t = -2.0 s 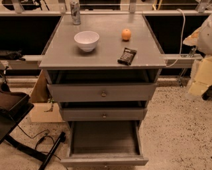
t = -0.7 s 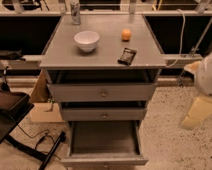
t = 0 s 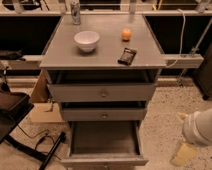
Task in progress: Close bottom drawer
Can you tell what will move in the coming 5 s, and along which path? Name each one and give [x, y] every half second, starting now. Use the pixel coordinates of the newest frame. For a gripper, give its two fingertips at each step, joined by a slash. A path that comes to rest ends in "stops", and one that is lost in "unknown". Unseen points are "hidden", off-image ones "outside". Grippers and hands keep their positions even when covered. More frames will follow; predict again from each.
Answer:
grey wooden drawer: [105, 144] [105, 144] [105, 144] [105, 144] [105, 144] [105, 144] [105, 144] [105, 144] [105, 143] [105, 141] [105, 138]
robot gripper: [178, 114]/[173, 163] [174, 129]/[167, 169] [172, 135]/[165, 169] [164, 142]/[159, 169] [151, 152]/[147, 167] [141, 160]/[139, 165] [136, 164]/[135, 167] [133, 165]/[133, 168] [131, 165]/[132, 168] [129, 162]/[130, 164] [127, 156]/[128, 159]

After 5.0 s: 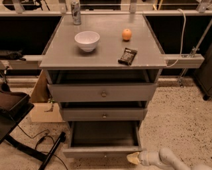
grey wooden drawer: [105, 138] [105, 137] [105, 135] [105, 134] [104, 133] [105, 131] [105, 129] [105, 128] stops
robot gripper: [127, 156]/[128, 159] [125, 153]/[125, 156] [123, 151]/[123, 153] [123, 149]/[124, 152] [123, 145]/[124, 148] [123, 143]/[124, 146] [124, 140]/[125, 143] [124, 135]/[125, 138] [124, 134]/[124, 138] [125, 133]/[122, 140] [128, 131]/[122, 145]

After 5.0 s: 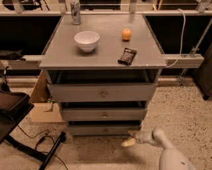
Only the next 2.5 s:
robot gripper: [128, 131]/[122, 145] [130, 132]/[127, 142] [132, 133]/[132, 139] [139, 133]/[139, 136] [153, 129]/[152, 133] [163, 127]/[160, 131]

